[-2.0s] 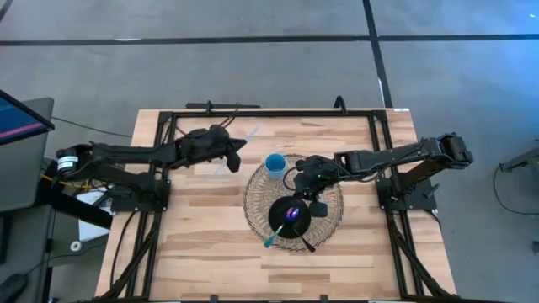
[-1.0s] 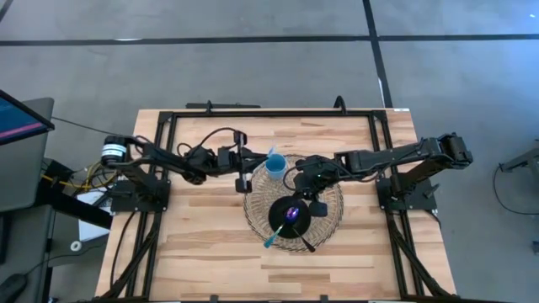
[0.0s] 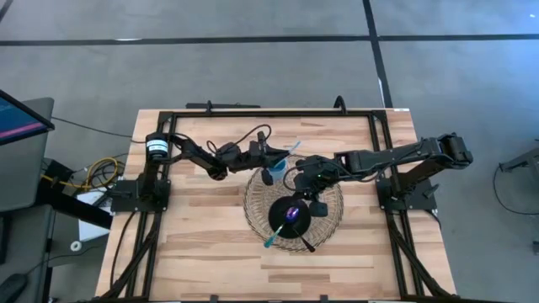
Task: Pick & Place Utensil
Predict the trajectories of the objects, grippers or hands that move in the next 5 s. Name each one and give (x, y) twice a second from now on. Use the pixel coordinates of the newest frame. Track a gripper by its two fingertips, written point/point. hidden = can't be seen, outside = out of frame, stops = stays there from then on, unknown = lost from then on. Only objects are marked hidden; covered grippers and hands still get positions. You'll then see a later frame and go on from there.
robot's left gripper: (290, 153)/(290, 154) (289, 150)/(291, 157) (284, 151)/(285, 158) (275, 158)/(275, 158) (242, 158)/(242, 158) (219, 160)/(219, 161) (213, 163)/(213, 164) (214, 166)/(214, 166) stops
robot's right gripper: (293, 199)/(293, 199) (293, 199)/(293, 199) (292, 199)/(292, 199) (292, 199)/(292, 199) (293, 199)/(293, 199) (292, 199)/(292, 199) (289, 198)/(289, 198) (288, 198)/(288, 198) (282, 194)/(282, 194) (289, 190)/(289, 190) (319, 176)/(318, 176)

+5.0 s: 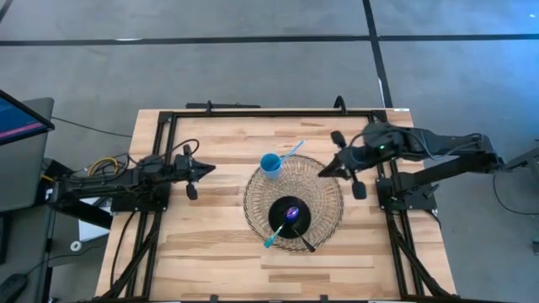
robot's right gripper: (319, 176)/(318, 176) (328, 161)/(328, 161) (329, 160)/(329, 160) (329, 161)/(329, 161) (329, 162)/(329, 162) (330, 168)/(330, 168) (329, 166)/(329, 166) (333, 172)/(333, 171) (336, 170)/(336, 170) stops

